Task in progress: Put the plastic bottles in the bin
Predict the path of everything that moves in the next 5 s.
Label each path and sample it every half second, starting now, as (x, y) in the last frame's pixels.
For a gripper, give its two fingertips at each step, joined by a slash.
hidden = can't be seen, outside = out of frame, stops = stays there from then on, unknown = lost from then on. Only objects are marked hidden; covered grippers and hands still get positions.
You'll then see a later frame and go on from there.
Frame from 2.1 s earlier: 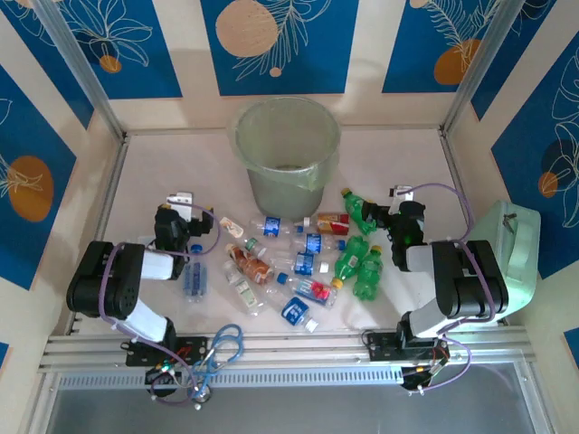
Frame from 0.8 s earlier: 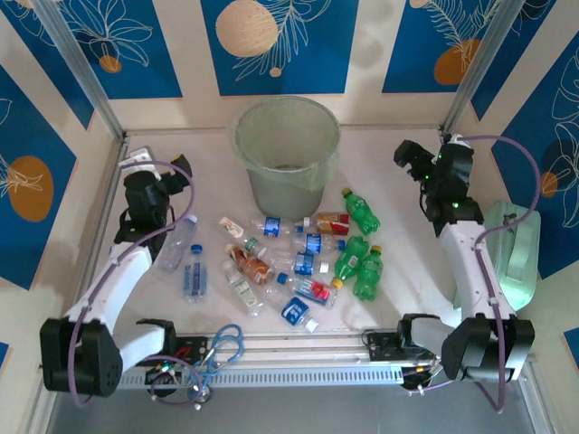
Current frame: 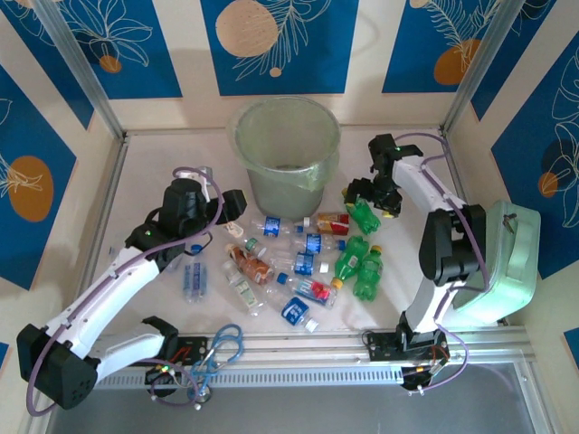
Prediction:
green bottle with yellow cap: (361, 212) (360, 212) (365, 214) (378, 194) (364, 158) (333, 146) (326, 141) (326, 140) (301, 115) (284, 115) (284, 145)
robot's left gripper: (216, 201)/(240, 196) (221, 203)/(242, 198) (223, 204)/(244, 198) (223, 191)/(246, 185) (275, 167)/(298, 171) (313, 168)/(328, 181) (323, 159)/(326, 160) (323, 157)/(325, 158) (302, 150)/(309, 149) (272, 123)/(289, 120) (271, 147)/(294, 146)
robot's right gripper: (353, 206)/(383, 214) (349, 209)/(378, 214) (357, 212)/(377, 218) (374, 196)/(389, 206) (355, 143)/(367, 154) (323, 137)/(330, 148) (319, 130)/(320, 142) (320, 126)/(320, 139) (355, 124)/(370, 151) (372, 226)/(401, 246) (368, 268)/(395, 282)

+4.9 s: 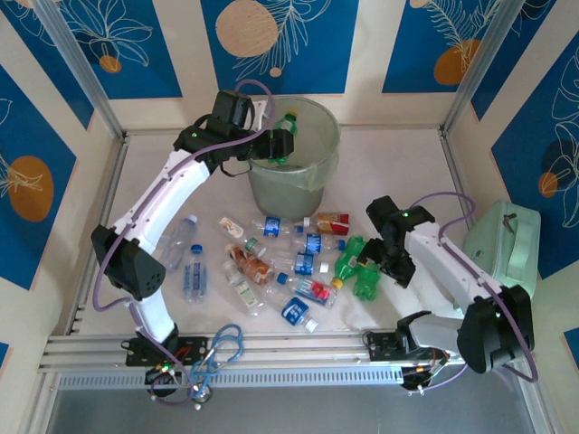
green bottle with yellow cap: (283, 138) (287, 174) (287, 174) (287, 174) (287, 174) hidden hidden hidden hidden (287, 174) (287, 174)
green bottle with yellow cap: (369, 275) (375, 276) (377, 275) (380, 252) (366, 182) (333, 149) (316, 142) (301, 129) (287, 113) (289, 107) (292, 137)
robot's left gripper: (271, 147)/(292, 145) (269, 146)/(294, 146) (252, 142)/(274, 142) (256, 157)/(277, 155) (276, 155)/(290, 156) (306, 169)/(315, 174) (310, 162)/(317, 167) (311, 164)/(317, 167) (294, 153)/(306, 156) (281, 125)/(299, 127) (283, 144)/(304, 146)
robot's right gripper: (370, 266)/(397, 281) (367, 269)/(391, 283) (370, 270)/(390, 282) (379, 249)/(394, 261) (361, 164)/(372, 176) (326, 134)/(334, 146) (309, 130)/(317, 142) (306, 129)/(313, 141) (324, 127)/(343, 149) (354, 165)/(374, 189) (368, 190)/(387, 215)

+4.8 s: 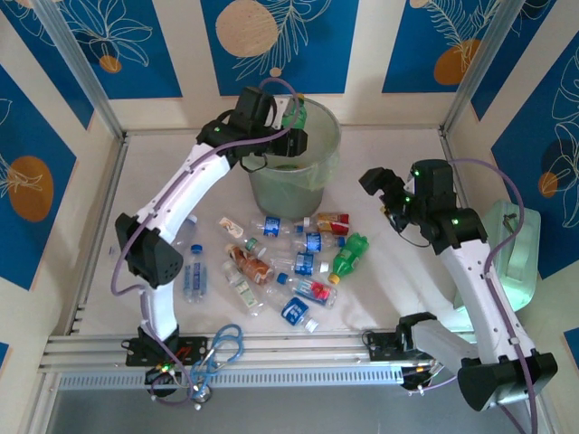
green bottle with yellow cap: (293, 123) (289, 158) hidden hidden hidden hidden hidden hidden hidden hidden hidden
clear bottle with white cap: (177, 244) (177, 244) (177, 244) (177, 244) (177, 244) (177, 244) (177, 244) (178, 245) (177, 242) (174, 223) (180, 169)
robot's left gripper: (283, 140)/(302, 142) (281, 146)/(304, 149) (265, 132)/(293, 135) (167, 180)/(201, 172) (169, 222)/(201, 214) (170, 225)/(200, 220) (171, 224)/(198, 222) (174, 229)/(198, 227) (176, 230)/(195, 229) (172, 205)/(189, 204) (167, 146)/(185, 138)
robot's right gripper: (365, 182)/(384, 207) (373, 196)/(391, 222) (372, 198)/(390, 224) (363, 208)/(383, 232) (345, 216)/(366, 238) (341, 217)/(361, 237) (342, 217)/(361, 237) (342, 217)/(362, 237) (343, 217)/(362, 237) (341, 217)/(359, 234) (315, 193)/(334, 202)

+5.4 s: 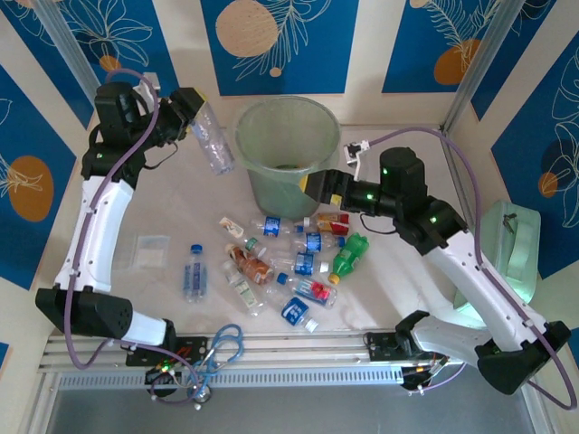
clear bottle with white cap: (210, 136) (233, 116) (270, 117) (291, 145) (296, 157) (291, 154) (289, 154) (289, 154) (289, 154) (289, 154) hidden
clear bottle with blue cap: (194, 275) (194, 275) (194, 275) (194, 275) (194, 275) (194, 275) (194, 275) (194, 275) (196, 274) (201, 231) (212, 200)
robot's left gripper: (196, 112)/(203, 99) (221, 93)/(222, 79) (266, 92)/(272, 79) (277, 124)/(290, 109) (278, 116)/(294, 100) (175, 167)/(203, 154) (178, 253)/(205, 241) (181, 269)/(206, 258) (188, 269)/(205, 261) (189, 224)/(203, 214) (213, 185)/(215, 172)
robot's right gripper: (302, 183)/(320, 189) (287, 159)/(305, 162) (330, 181)/(350, 191) (348, 189)/(369, 206) (354, 199)/(376, 218) (346, 205)/(370, 222) (316, 221)/(342, 230) (297, 229)/(325, 235) (290, 228)/(319, 234) (240, 229)/(269, 228) (224, 208)/(251, 208)

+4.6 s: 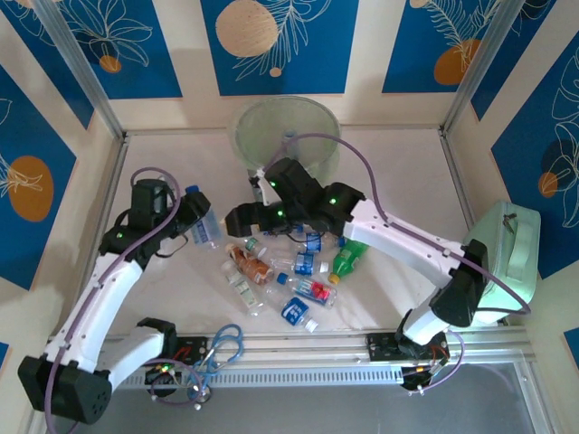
clear bottle with blue cap: (203, 220) (214, 195) (226, 171) (228, 164) (229, 160) (230, 155) (235, 146) (248, 144) (266, 148) hidden hidden
robot's left gripper: (192, 213)/(205, 202) (216, 180)/(216, 167) (225, 160)/(220, 149) (227, 153)/(219, 142) (227, 149)/(217, 138) (228, 150)/(218, 139) (232, 155)/(216, 135) (208, 161)/(210, 141) (205, 191)/(218, 176) (208, 195)/(222, 181) (209, 196)/(223, 184)
robot's right gripper: (230, 228)/(258, 225) (225, 205)/(252, 205) (232, 199)/(259, 200) (236, 183)/(253, 188) (234, 181)/(248, 186) (231, 175)/(244, 180) (235, 171)/(247, 177) (260, 125)/(274, 132) (266, 142)/(282, 147) (266, 134)/(292, 138) (325, 157)/(354, 165)

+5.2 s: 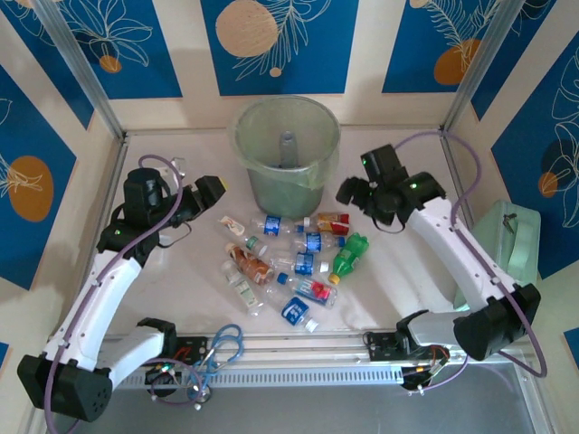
green bottle with yellow cap: (348, 257) (348, 257) (349, 257) (350, 254) (349, 236) (324, 199) (304, 169) (299, 166) (295, 164) (291, 160) (286, 147)
robot's left gripper: (212, 197)/(226, 185) (215, 199)/(229, 189) (218, 202)/(232, 193) (219, 206)/(234, 196) (222, 201)/(238, 191) (263, 196)/(272, 191) (280, 189)/(281, 188) (280, 191)/(282, 190) (281, 195)/(283, 194) (280, 195)/(282, 194) (267, 172)/(272, 172)
robot's right gripper: (346, 197)/(374, 210) (350, 238)/(375, 253) (349, 238)/(371, 253) (354, 239)/(370, 251) (362, 209)/(377, 221) (335, 154)/(347, 165) (308, 137)/(318, 148) (304, 134)/(313, 144) (299, 132)/(308, 142) (298, 133)/(311, 149) (348, 141)/(368, 162)

